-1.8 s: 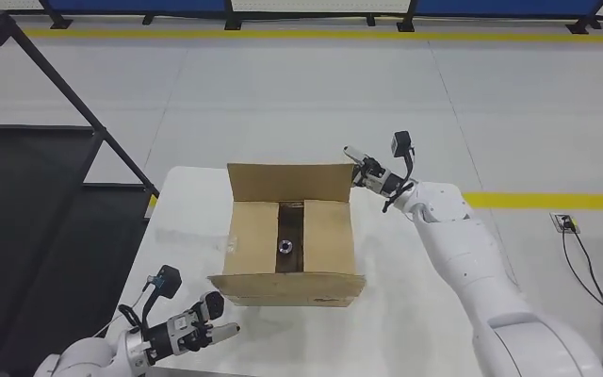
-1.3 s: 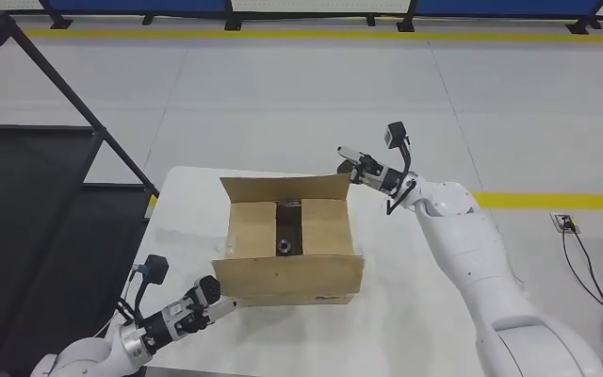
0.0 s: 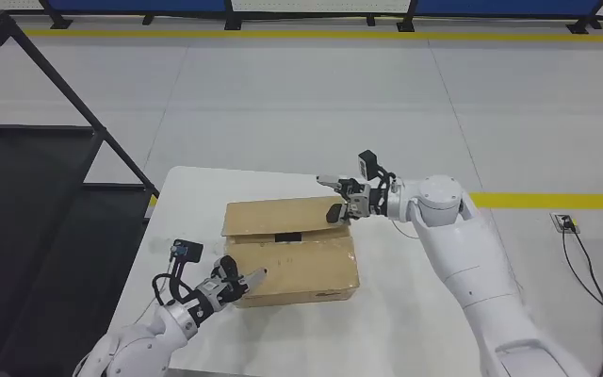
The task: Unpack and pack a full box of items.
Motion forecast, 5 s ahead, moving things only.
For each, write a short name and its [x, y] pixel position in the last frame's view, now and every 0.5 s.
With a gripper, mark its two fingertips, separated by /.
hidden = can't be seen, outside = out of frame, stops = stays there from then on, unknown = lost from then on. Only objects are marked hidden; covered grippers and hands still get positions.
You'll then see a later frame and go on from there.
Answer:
clear tape strip: [187, 246] [185, 249] [184, 251] [183, 253] [182, 255] [181, 256] [178, 255] [171, 251] [164, 247] [168, 232] [179, 234]
robot's left gripper: [230, 262]/[266, 271] [235, 262]/[274, 272] [228, 254]/[266, 258] [204, 246]/[240, 244] [187, 273]/[201, 253] [196, 280]/[212, 253] [201, 275]/[191, 242] [204, 260]/[185, 227] [185, 245]/[157, 218] [176, 229]/[148, 206] [166, 235]/[140, 213]
robot's right gripper: [318, 176]/[329, 216] [323, 191]/[333, 230] [321, 204]/[334, 236] stops

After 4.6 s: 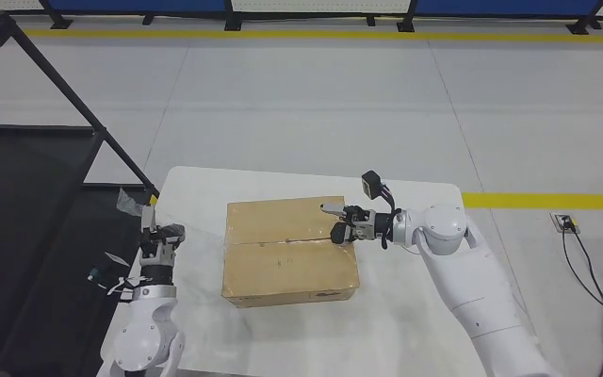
clear tape strip: [170, 228] [181, 236] [191, 250] [199, 261] [196, 259] [194, 257] [191, 254] [175, 243] [175, 233] [196, 225] [213, 222]
robot's left gripper: [174, 228]/[148, 205] [162, 239]/[135, 216] [177, 259]/[162, 230] [195, 273]/[184, 243] [196, 282]/[183, 255] [213, 271]/[201, 235] [195, 256]/[173, 223] [183, 236]/[156, 205] [180, 220]/[155, 192] [197, 211]/[196, 181] [223, 210]/[245, 188]

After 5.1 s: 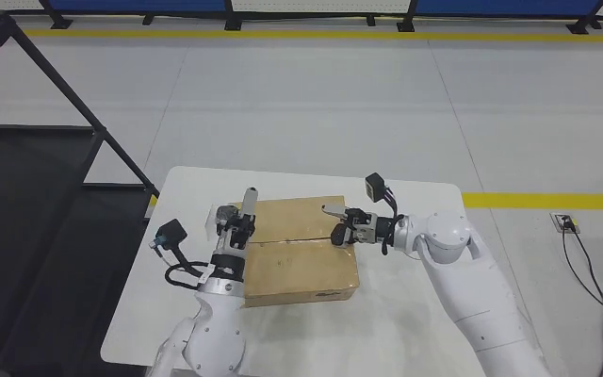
clear tape strip: [217, 221] [235, 221] [253, 221] [262, 226] [271, 231] [276, 232] [279, 233] stops
robot's left gripper: [229, 210]/[254, 190] [250, 210]/[283, 192] [266, 209]/[306, 195] [278, 210]/[322, 198] [284, 218]/[333, 211] [290, 219]/[342, 216] [292, 219]/[347, 221] [303, 216]/[362, 222] [312, 216]/[372, 225] [319, 214]/[380, 224] [263, 200]/[322, 203]
robot's right gripper: [324, 205]/[334, 236] [336, 201]/[341, 231] [359, 205]/[356, 234] [376, 213]/[368, 241] [375, 213]/[367, 241] [378, 216]/[369, 244] [382, 219]/[372, 246] [394, 224]/[380, 250] [400, 227]/[384, 252] [404, 228]/[387, 253] [403, 208]/[387, 236]

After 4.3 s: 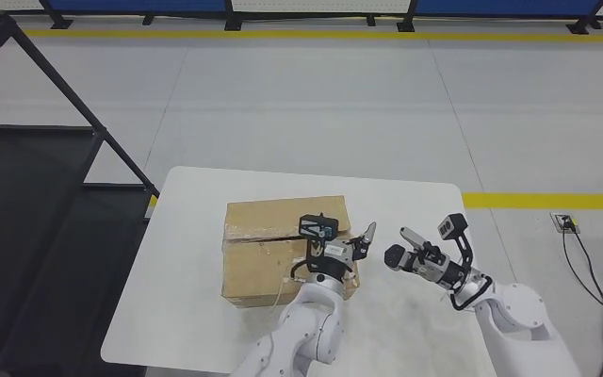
robot's left gripper: [317, 215]/[377, 225] [312, 207]/[376, 217] [162, 212]/[195, 203] [142, 246]/[162, 240] [144, 243]/[162, 237] [138, 248]/[154, 241] [132, 254]/[147, 247] [128, 256]/[141, 250] [129, 260]/[142, 254] [120, 264]/[129, 258] [110, 267]/[116, 261]
robot's right gripper: [404, 228]/[386, 253] [409, 218]/[390, 244] [391, 201]/[374, 226] [330, 187]/[337, 221] [318, 201]/[330, 232] [307, 203]/[319, 232] [285, 206]/[302, 233] [267, 213]/[286, 237] [247, 217]/[270, 238] [225, 218]/[253, 238] [206, 223]/[237, 241]

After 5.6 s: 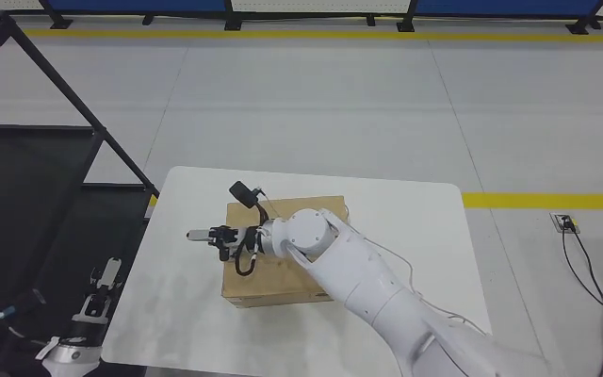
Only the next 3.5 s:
robot's left gripper: [110, 267]/[115, 260] [117, 261]/[123, 255] [126, 257]/[134, 251] [132, 254]/[142, 249] [138, 253]/[150, 248] [145, 251]/[158, 248] [143, 250]/[155, 245] [147, 246]/[159, 242]
robot's right gripper: [188, 233]/[224, 249] [200, 229]/[233, 247] [212, 228]/[244, 245] [237, 225]/[263, 245] [273, 216]/[294, 240] [298, 214]/[315, 238] [319, 224]/[319, 224] [340, 221]/[340, 221]

